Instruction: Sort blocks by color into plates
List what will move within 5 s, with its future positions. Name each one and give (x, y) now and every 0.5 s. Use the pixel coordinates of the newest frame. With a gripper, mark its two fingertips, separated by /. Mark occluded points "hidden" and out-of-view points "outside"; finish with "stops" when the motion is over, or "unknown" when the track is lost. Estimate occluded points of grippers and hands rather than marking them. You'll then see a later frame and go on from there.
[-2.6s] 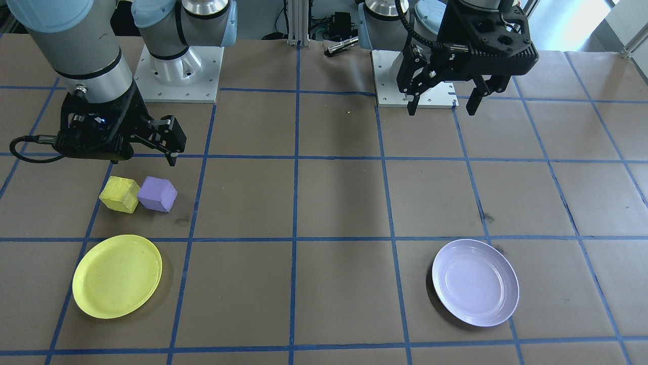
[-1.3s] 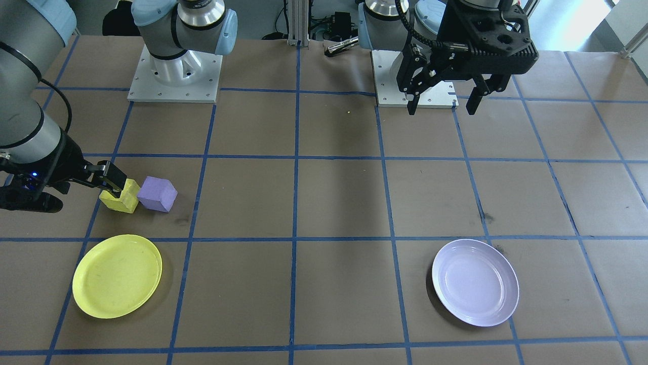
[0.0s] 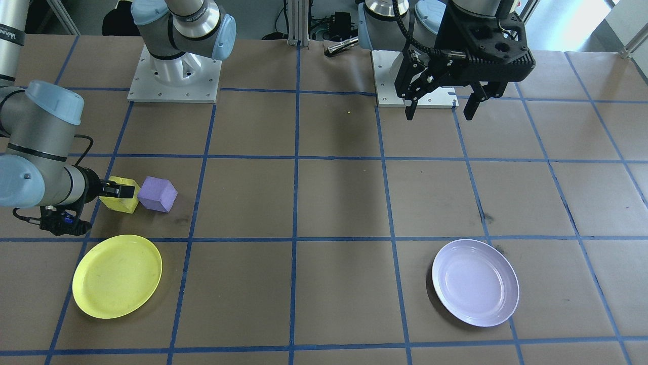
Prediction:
yellow block: (119, 194) (121, 194) (117, 196) (100, 200) (84, 204) (92, 234) (104, 267) (110, 277) (115, 285) stops
robot's right gripper: (128, 190)/(90, 183) (131, 192)/(93, 186) (120, 191)/(115, 190) (114, 191)/(114, 191) (83, 199)/(83, 199) (86, 227)/(86, 227) (123, 260)/(79, 257) (124, 255)/(79, 252) (149, 209)/(111, 203) (174, 193)/(139, 187) (169, 189)/(134, 183)

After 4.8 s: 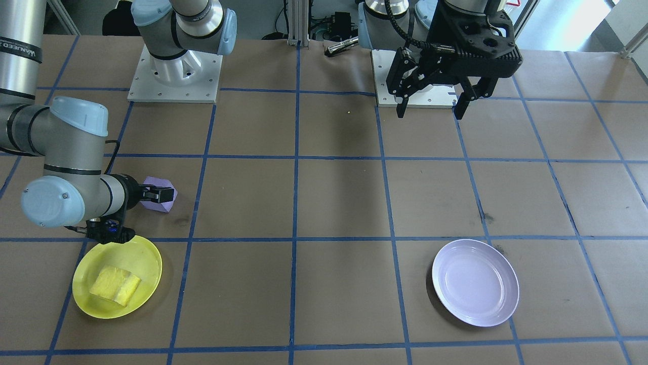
purple block: (157, 194) (157, 194) (160, 194) (170, 195) (198, 197) (264, 199) (323, 202) (322, 209) stops
robot's left gripper: (456, 116)/(402, 114) (455, 115)/(401, 114) (453, 130)/(401, 129) (454, 139)/(402, 138) (453, 144)/(401, 142) (454, 142)/(402, 141) (468, 143)/(417, 143) (494, 150)/(444, 152) (493, 158)/(443, 160) (442, 179)/(393, 175) (377, 197)/(332, 191)
robot's right gripper: (169, 191)/(133, 185) (171, 187)/(138, 183) (157, 187)/(157, 187) (155, 190)/(155, 190) (199, 188)/(199, 188) (286, 192)/(286, 192) (341, 198)/(309, 182) (338, 196)/(305, 180) (286, 199)/(249, 184) (196, 187)/(151, 180) (159, 158)/(108, 153)

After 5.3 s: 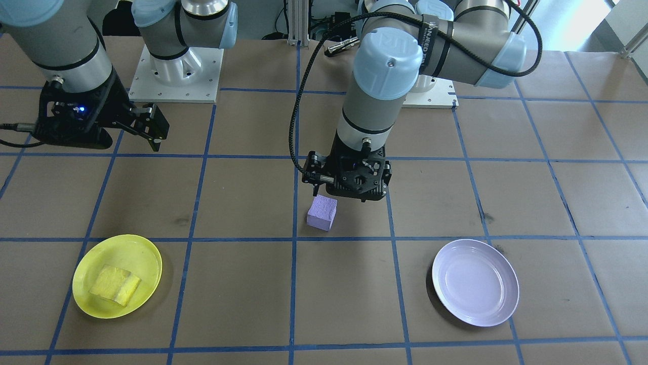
purple block: (322, 213) (322, 213) (322, 213) (322, 213) (322, 213) (323, 213) (324, 214) (352, 216) (425, 220) (460, 234) (474, 252)
robot's left gripper: (351, 195)/(307, 190) (346, 189)/(306, 186) (340, 209)/(303, 206) (338, 214)/(302, 211) (337, 211)/(301, 208) (321, 211)/(314, 211) (319, 212)/(319, 212) (357, 219)/(357, 219) (445, 219)/(445, 219) (492, 245)/(492, 245) (500, 270)/(488, 271)
robot's right gripper: (157, 142)/(104, 138) (160, 133)/(107, 130) (160, 133)/(107, 130) (161, 131)/(109, 129) (166, 131)/(115, 130) (170, 133)/(119, 133) stops

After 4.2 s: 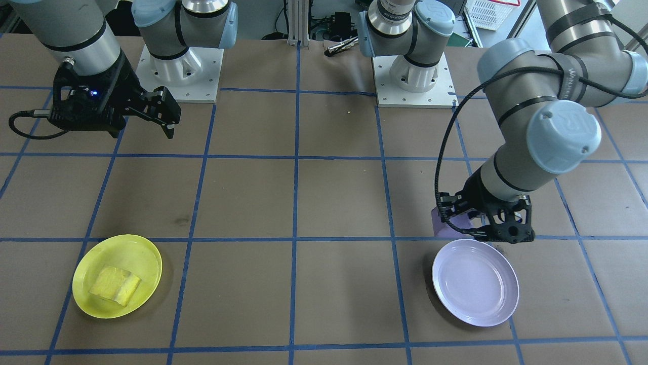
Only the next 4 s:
purple block: (451, 222) (465, 240) (479, 259) (489, 272) stops
robot's left gripper: (470, 222)/(470, 222) (494, 259)/(494, 259) (505, 272)/(482, 273) (513, 272)/(475, 274) (515, 272)/(476, 274) (510, 265)/(468, 268) (495, 232)/(447, 236) (511, 175)/(458, 179) (497, 162)/(447, 165)

